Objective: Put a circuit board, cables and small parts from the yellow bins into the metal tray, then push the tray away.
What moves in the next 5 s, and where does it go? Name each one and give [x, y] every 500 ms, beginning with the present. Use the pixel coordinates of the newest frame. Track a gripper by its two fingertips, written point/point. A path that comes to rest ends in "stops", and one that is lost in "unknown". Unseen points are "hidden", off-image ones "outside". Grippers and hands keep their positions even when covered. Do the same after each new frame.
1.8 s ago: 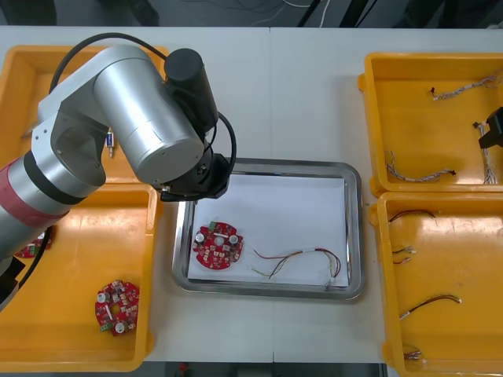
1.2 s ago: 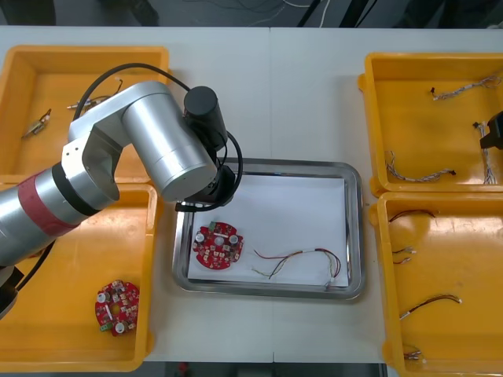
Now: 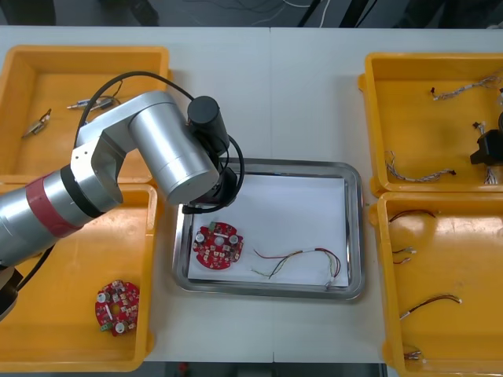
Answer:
grey-white twisted cable: [486, 153] [486, 153] [486, 153] [485, 153] [483, 148] [487, 136] [480, 128] [437, 133] [394, 138] [351, 159] [322, 179]
left gripper: [196, 191]/[215, 199] [185, 166]/[204, 173] [154, 138]/[174, 142] [117, 120]/[138, 121] [97, 113]/[118, 113] [89, 110]/[110, 109] [88, 113]/[109, 112] [92, 117]/[112, 116] [95, 122]/[114, 121] [97, 129]/[116, 128] [102, 135]/[116, 134]
right gripper: [473, 160]/[480, 141] [473, 161]/[480, 142] [475, 161]/[480, 143] [478, 158]/[480, 148] [481, 148]/[482, 144] [482, 141]/[483, 137] outside outside [384, 139]/[386, 135] [355, 161]/[357, 157] [323, 182]/[324, 178]

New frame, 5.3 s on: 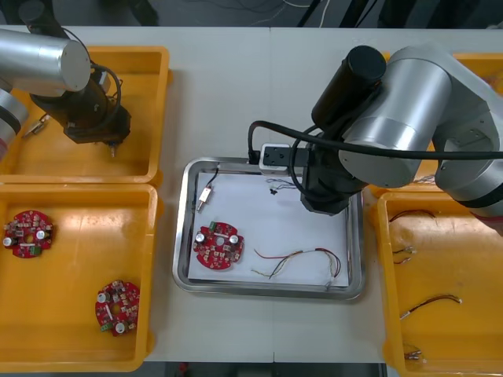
small blue solenoid: [112, 137] [116, 135] [115, 133] [111, 132] [108, 130] [146, 129] [183, 145] [208, 167] [220, 181] [225, 189] [227, 196]
grey-white twisted cable: [310, 186] [304, 195] [301, 197] stops
left gripper: [106, 137]/[116, 137] [109, 135]/[119, 134] [109, 133]/[118, 132] [105, 131]/[115, 132] [102, 130]/[112, 131] [140, 128]/[151, 130] [177, 144]/[188, 146] [202, 168]/[213, 169] [215, 182]/[224, 182] [220, 191]/[229, 191] [218, 193]/[234, 194]
right gripper: [310, 189]/[310, 185] [305, 197]/[305, 193] [304, 200]/[306, 193] [306, 201]/[309, 189] [308, 202]/[311, 185] [334, 157]/[340, 139] [375, 121]/[383, 101] [431, 131]/[442, 111] [463, 157]/[479, 137] [477, 181]/[494, 160] [483, 207]/[499, 186]

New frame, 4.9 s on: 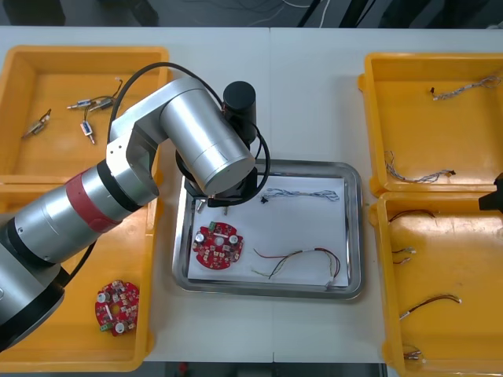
left gripper: [219, 193]/[233, 194] [216, 193]/[235, 194] [204, 177]/[225, 177] [154, 172]/[174, 170] [104, 167]/[124, 163] [54, 162]/[74, 156] [18, 195]/[38, 187] [10, 213]/[29, 204] stops
right gripper: [481, 204]/[498, 183] [490, 218]/[501, 196] [490, 218]/[501, 196] [491, 216]/[501, 195] [493, 215]/[501, 194] [494, 214]/[501, 192] [449, 201]/[466, 178] [384, 206]/[394, 184] [333, 232]/[339, 212] [293, 259]/[297, 242] [280, 277]/[282, 264]

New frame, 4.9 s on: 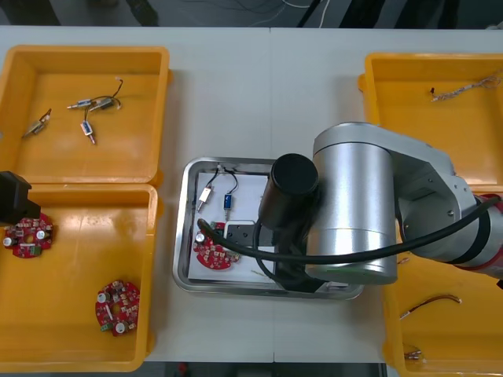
metal tray with white liner: [268, 228] [268, 228] [268, 228] [268, 228] [268, 229] [268, 229] [268, 229] [268, 229] [268, 229] [267, 223] [267, 218]
multicoloured wire harness: [299, 265] hidden hidden hidden hidden [299, 265] [299, 265] [299, 265] [299, 265] [298, 258] [298, 253]
right gripper: [281, 275]/[283, 261] [277, 287]/[277, 276] [275, 293]/[276, 284] [274, 297]/[275, 289] [273, 299]/[274, 292] [273, 301]/[274, 295] [270, 298]/[270, 291] [270, 295]/[270, 288] [269, 293]/[270, 287] [268, 290]/[269, 285] [268, 285]/[269, 279]

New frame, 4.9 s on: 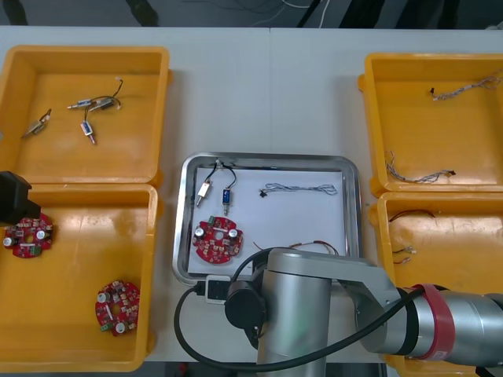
small silver solenoid: [205, 188] [205, 172] [205, 156] [207, 138] [210, 124] [213, 110] [210, 96] [210, 81] [207, 70] stops
small blue solenoid: [227, 194] [226, 178] [226, 161] [228, 143] [231, 128] [232, 114] [230, 102] [229, 86] [226, 74] stops
grey-white twisted cable: [299, 189] [296, 172] [295, 154] [296, 136] [297, 122] [297, 109] [295, 96] [293, 82] [289, 71] stops
metal tray with white liner: [267, 221] [268, 203] [268, 183] [271, 163] [272, 147] [272, 134] [269, 120] [268, 103] [263, 92] stops
round red circuit board: [218, 240] [218, 223] [218, 205] [221, 184] [224, 168] [225, 153] [223, 139] [222, 122] [219, 110] stops
multicoloured wire harness: [298, 257] [297, 236] [297, 216] [299, 194] [299, 178] [299, 164] [294, 150] [293, 133] [287, 121] [286, 119] hidden
right gripper: [268, 289]/[269, 284] [269, 267]/[270, 261] [271, 244]/[272, 239] [273, 221]/[274, 215] [273, 203]/[274, 197] [273, 188]/[274, 182] [269, 172]/[270, 166] [267, 154]/[268, 148] [263, 141]/[264, 136] [262, 138]/[263, 133] [260, 143]/[261, 136]

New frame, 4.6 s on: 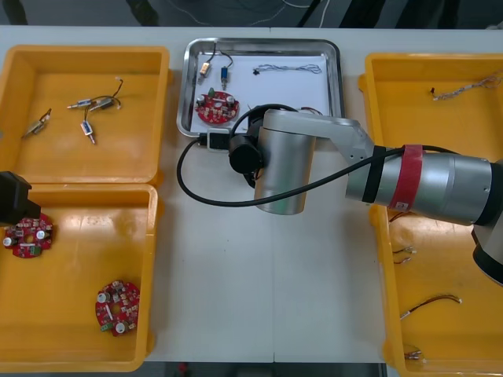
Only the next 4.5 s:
right gripper: [262, 138]/[263, 133] [259, 144]/[261, 136] [257, 150]/[259, 140] [270, 163]/[275, 150] [314, 172]/[321, 153] [400, 172]/[409, 151] [481, 187]/[492, 164] [501, 200]/[501, 178] [499, 204]/[501, 182] [498, 204]/[501, 182]

